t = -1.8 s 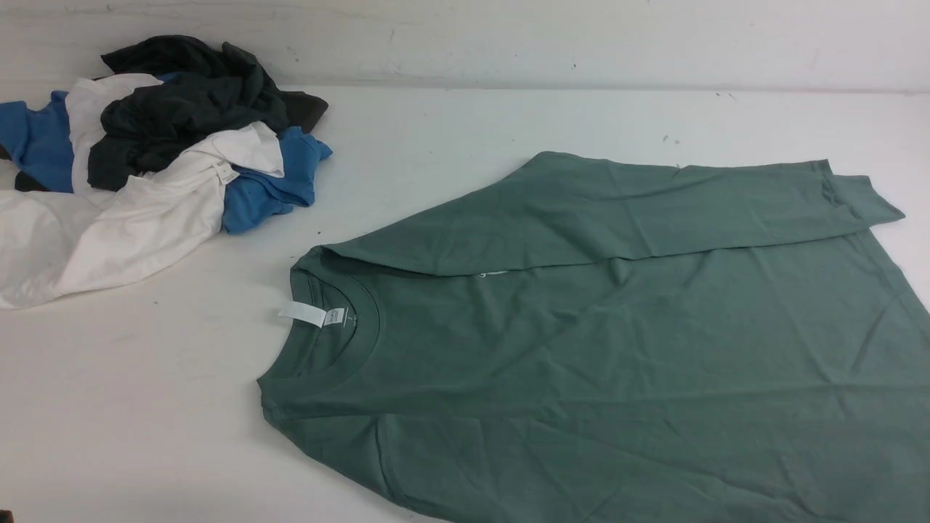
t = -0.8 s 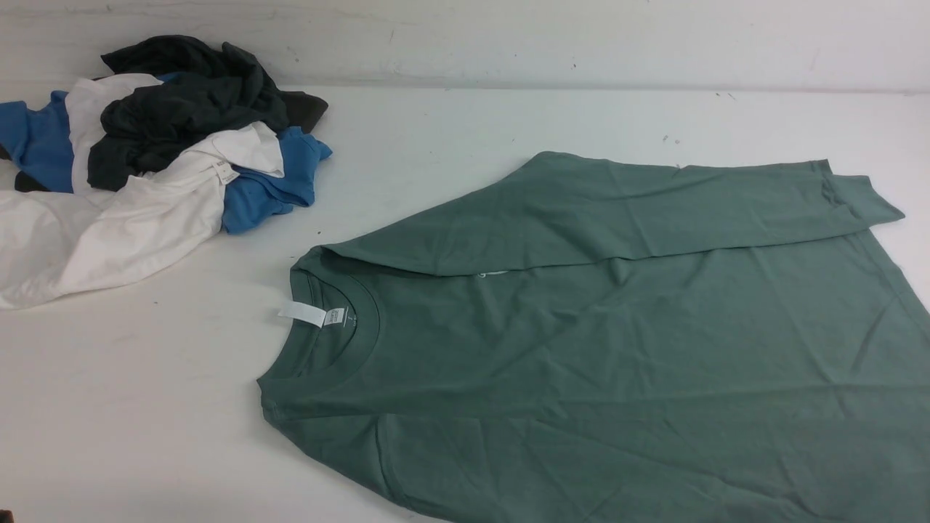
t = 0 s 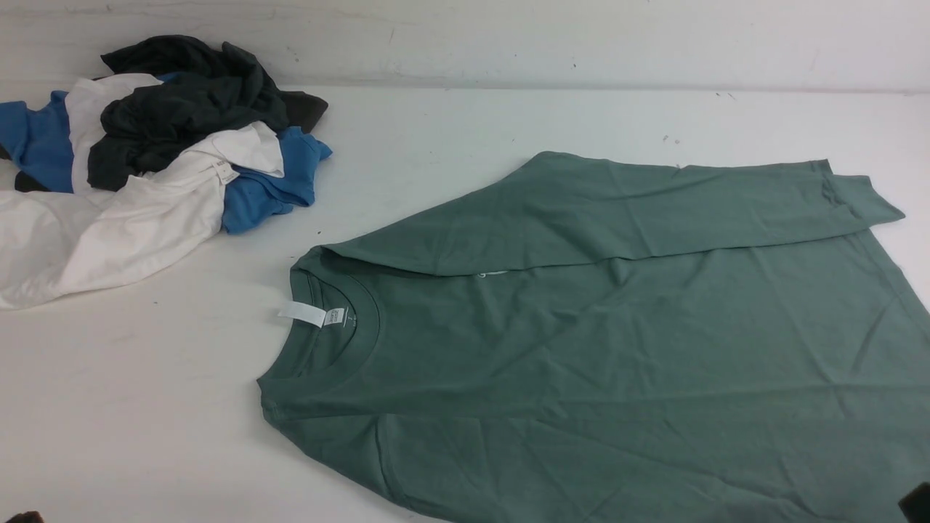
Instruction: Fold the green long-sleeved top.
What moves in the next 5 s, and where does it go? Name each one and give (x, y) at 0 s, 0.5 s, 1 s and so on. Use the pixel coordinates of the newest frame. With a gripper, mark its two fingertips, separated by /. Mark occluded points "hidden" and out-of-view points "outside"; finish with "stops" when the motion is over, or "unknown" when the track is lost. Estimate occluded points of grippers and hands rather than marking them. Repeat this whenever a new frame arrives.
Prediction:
robot's left gripper: outside (104, 513)/(104, 513) outside (212, 441)/(212, 441) (241, 481)/(241, 481) (243, 478)/(243, 478) (248, 487)/(248, 487) (251, 499)/(251, 499) (252, 501)/(252, 501) (256, 486)/(256, 486) (253, 475)/(253, 475)
robot's right gripper: (926, 502)/(927, 502) outside outside outside outside outside outside outside outside outside (870, 213)/(899, 216)

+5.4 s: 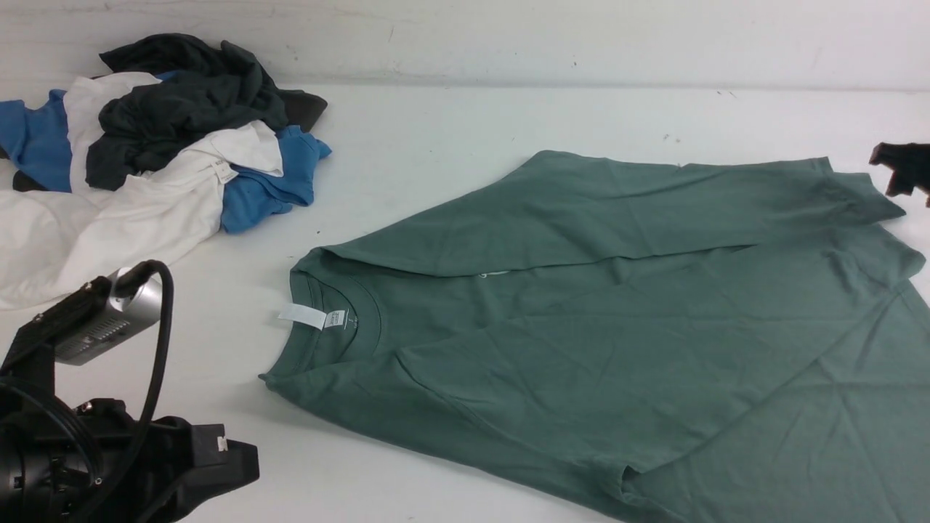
green long-sleeved top: (668, 343) (668, 343) (672, 340) (687, 323) (683, 337) (680, 346) stops
robot's left gripper: (249, 464)/(249, 464) (249, 464)/(249, 464) (248, 464)/(249, 463) (245, 456)/(245, 456) (247, 464)/(247, 464) (246, 466)/(247, 466) (219, 421)/(241, 418) (225, 446)/(262, 434) (264, 398)/(298, 388) (272, 396)/(305, 385) (283, 397)/(300, 392)
robot's right gripper: (894, 189)/(928, 199) (871, 188)/(902, 199) (875, 195)/(877, 195) outside outside outside outside outside outside outside outside

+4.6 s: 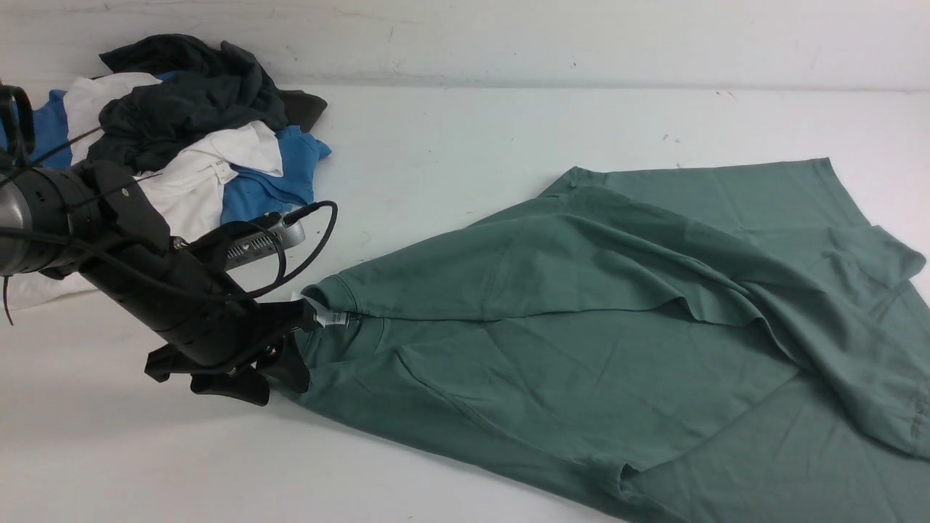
green long-sleeved top: (680, 346) (680, 346) (552, 359) (549, 360) (545, 361) (556, 378) (570, 354) (565, 316) (550, 292) (541, 278) (541, 278)
robot's left gripper: (273, 396)/(305, 385) (288, 395)/(294, 393) (136, 347)/(139, 345) (119, 362)/(122, 360) (117, 364)/(121, 362) (123, 394)/(127, 392) (122, 365)/(126, 363) (130, 298)/(133, 296) (151, 282)/(154, 279) (145, 264)/(174, 239) (205, 168)/(207, 166)
robot's right gripper: outside outside (906, 432)/outside outside outside outside outside (899, 161)/(906, 161) (783, 128)/(788, 128) (767, 157)/(806, 156) (815, 108)/(818, 108)

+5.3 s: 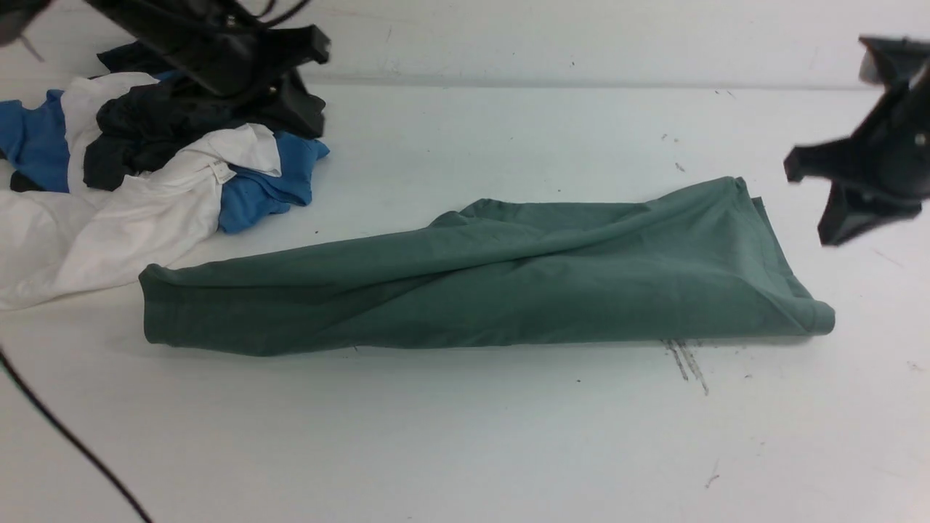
green long-sleeved top: (541, 278) (541, 278) (538, 277) (532, 274) (525, 271) (523, 270) (523, 270) (523, 270) (506, 269) (483, 267) (390, 268)
robot's left gripper: (326, 131)/(327, 131) (438, 200)/(464, 198) (468, 233)/(489, 235) (479, 185)/(480, 185) (465, 176)/(474, 178) (331, 120)/(349, 120) (141, 244)/(141, 244) (140, 282)/(166, 274) (156, 334)/(201, 319) (191, 309)/(194, 308) (35, 184)/(39, 184)
robot's right gripper: (826, 244)/(827, 244) (844, 401)/(844, 401) (832, 388)/(832, 388) (829, 382)/(829, 382) (821, 375)/(821, 375) (820, 371)/(820, 371) (819, 371)/(819, 371) (816, 377)/(816, 377) (816, 378)/(816, 378) (815, 377)/(815, 377) (860, 367)/(861, 367)

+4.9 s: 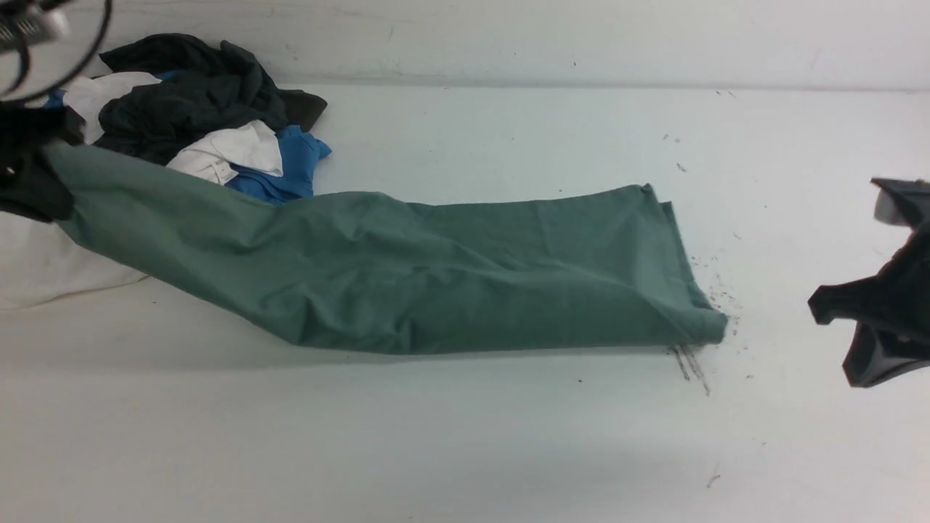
green long-sleeved top: (400, 267) (348, 271) (391, 275) (452, 284) (479, 287) stops
robot's left gripper: (56, 207)/(60, 206) (58, 103)/(61, 101) (323, 119)/(326, 117) (582, 198)/(585, 197) (604, 263)/(626, 258) (477, 63)/(495, 51) (321, 158)/(321, 158) (257, 142)/(257, 142) (267, 144)/(267, 144) (268, 144)/(268, 144) (307, 140)/(307, 140)
robot's right gripper: (855, 376)/(855, 376) (689, 272)/(690, 272) (660, 280)/(660, 280) (824, 332)/(824, 332) (876, 442)/(876, 442) (889, 436)/(890, 436) (897, 416)/(897, 416) outside outside outside outside

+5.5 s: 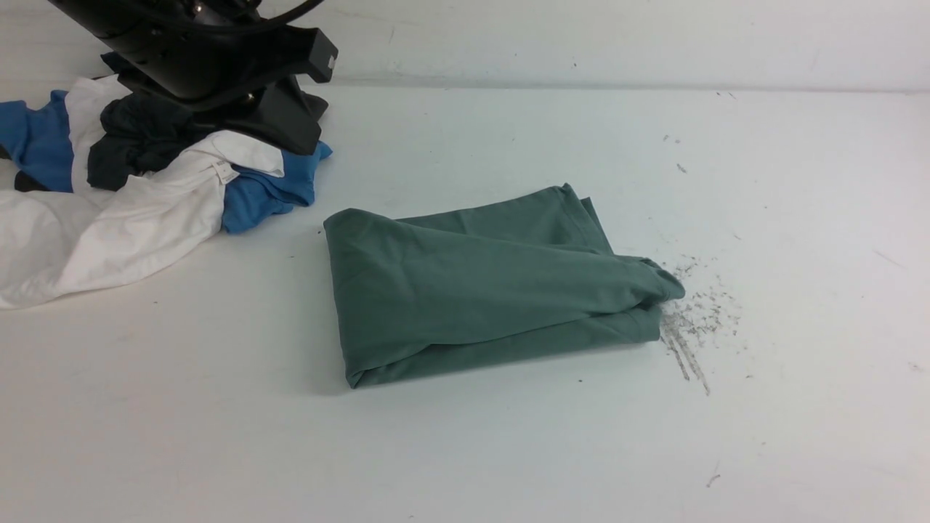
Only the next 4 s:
robot's left gripper: (307, 140)/(307, 140) (270, 162)/(270, 162) (228, 242)/(228, 242) (55, 315)/(55, 315) (4, 369)/(4, 369) (83, 476)/(83, 476) outside stops

